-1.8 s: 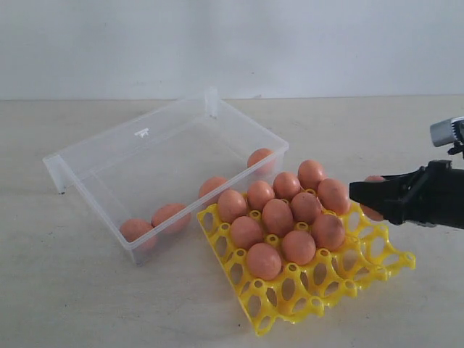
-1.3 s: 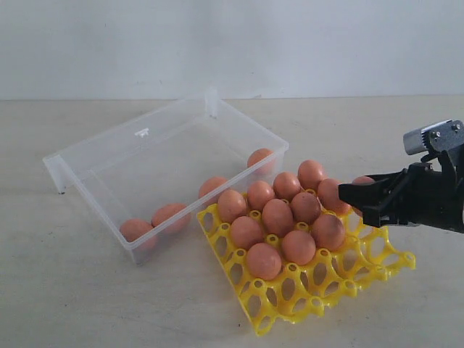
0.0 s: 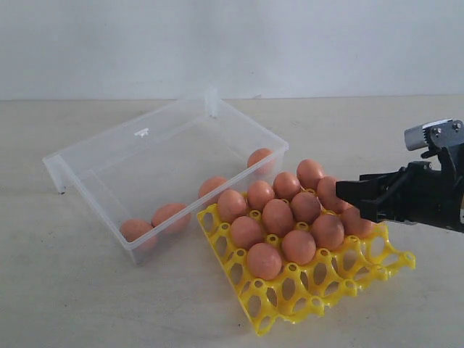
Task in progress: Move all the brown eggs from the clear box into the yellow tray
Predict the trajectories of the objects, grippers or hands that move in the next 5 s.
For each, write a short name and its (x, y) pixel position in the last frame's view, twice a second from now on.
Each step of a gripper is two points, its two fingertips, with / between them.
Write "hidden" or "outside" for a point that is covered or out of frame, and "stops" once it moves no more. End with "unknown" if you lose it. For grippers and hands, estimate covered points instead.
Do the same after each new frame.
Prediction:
brown egg: (171, 217) (171, 217) (171, 217) (171, 217) (171, 217) (171, 217) (182, 211) hidden hidden hidden hidden
robot's right gripper: (335, 188)/(359, 180) (284, 104)/(288, 105) (101, 6)/(101, 5) (134, 152)/(137, 150) (136, 195)/(159, 166) (154, 216)/(170, 184) (159, 230)/(174, 199) (171, 213)/(190, 194) (126, 125)/(156, 114) (234, 179)/(268, 164) (252, 271)/(274, 250)

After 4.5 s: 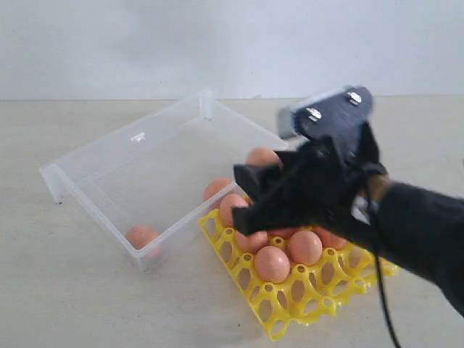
brown egg: hidden hidden (287, 275) (291, 278) (299, 284) stops
robot's right gripper: (222, 167)/(256, 152) (255, 269)/(278, 248) (252, 293)/(272, 270) (266, 294)/(287, 271) (260, 280)/(289, 254) (233, 174)/(261, 164) (124, 79)/(124, 79) (118, 162)/(126, 159) (113, 196)/(147, 178) (108, 204)/(144, 189) (95, 167)/(136, 153)

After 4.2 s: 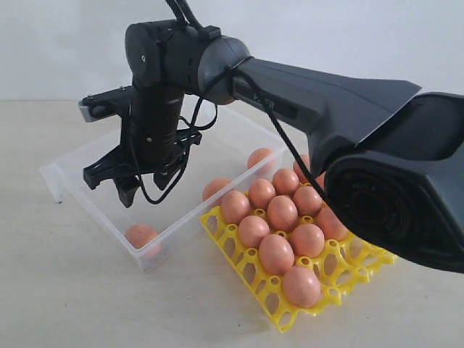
brown egg: (143, 241) (143, 241) (143, 241) (143, 241) (133, 232) (133, 232) (133, 232) (136, 233) (156, 231) (146, 195) (154, 143)
brown egg: (219, 192) (219, 192) (219, 192) (219, 192) (202, 179) (205, 186) (209, 190) (208, 190) (213, 193) stops
robot's right gripper: (120, 201)/(154, 184) (107, 203)/(143, 189) (141, 205)/(179, 184) (149, 236)/(183, 214) (124, 201)/(158, 181) (126, 221)/(158, 201) (125, 217)/(153, 194) (123, 229)/(147, 201) (126, 247)/(151, 220) (112, 198)/(134, 178) (96, 138)/(127, 128)

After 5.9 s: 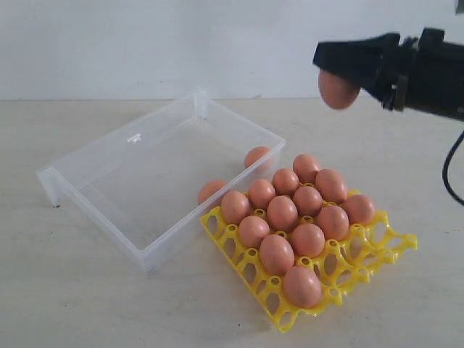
brown egg: (339, 84) (336, 146) (333, 208) (332, 251) (336, 267) stops
brown egg: (214, 194) (214, 194) (214, 194) (214, 194) (214, 194) (214, 194) (214, 194) (214, 194) (214, 194) (210, 197) (193, 210)
robot's right gripper: (315, 48)/(326, 55) (297, 234)/(315, 224) (297, 236)/(318, 224) (294, 233)/(320, 220) (289, 210)/(316, 200) (178, 23)/(189, 20) (202, 145)/(202, 145) (168, 177)/(191, 152) (184, 179)/(218, 159) (179, 195)/(216, 185) (158, 203)/(197, 195)

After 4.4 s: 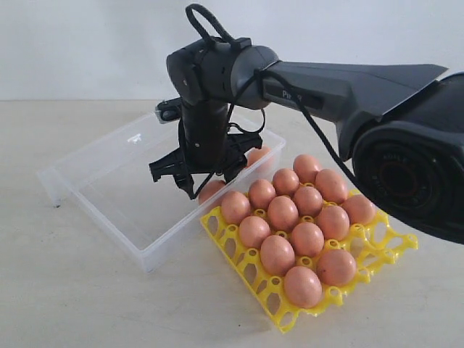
brown egg: (214, 194) (196, 207) (179, 220) (173, 217) (167, 214) hidden hidden hidden hidden (415, 67) (381, 227)
robot's right gripper: (188, 193)/(224, 181) (156, 196)/(196, 191) (153, 221)/(188, 206) (144, 225)/(183, 214) (143, 224)/(181, 219) (134, 200)/(171, 197) (94, 118)/(134, 103) (183, 115)/(222, 104) outside (396, 46)/(417, 48) (352, 236)/(378, 222)

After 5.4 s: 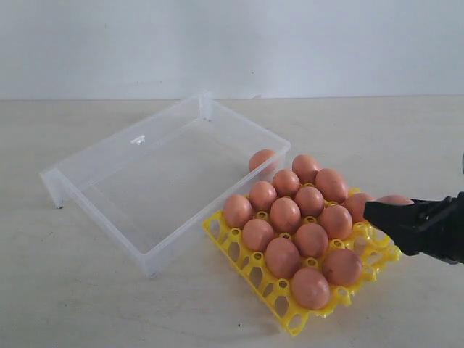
brown egg: (395, 212) (376, 231) (369, 226) (364, 237) (362, 244) stops
brown egg: (264, 162) (264, 162) (264, 162) (264, 162) (264, 162) (264, 162) (264, 162) (264, 162) (264, 162) (264, 162) (255, 152)
robot's right gripper: (368, 208)/(399, 203) (352, 228)/(379, 227) (349, 218)/(375, 220) (350, 209)/(379, 213) (366, 125)/(376, 126) (259, 13)/(259, 13) (183, 123)/(192, 118) (200, 138)/(236, 128) (220, 120)/(255, 125) (226, 142)/(259, 150) (238, 154)/(268, 163)

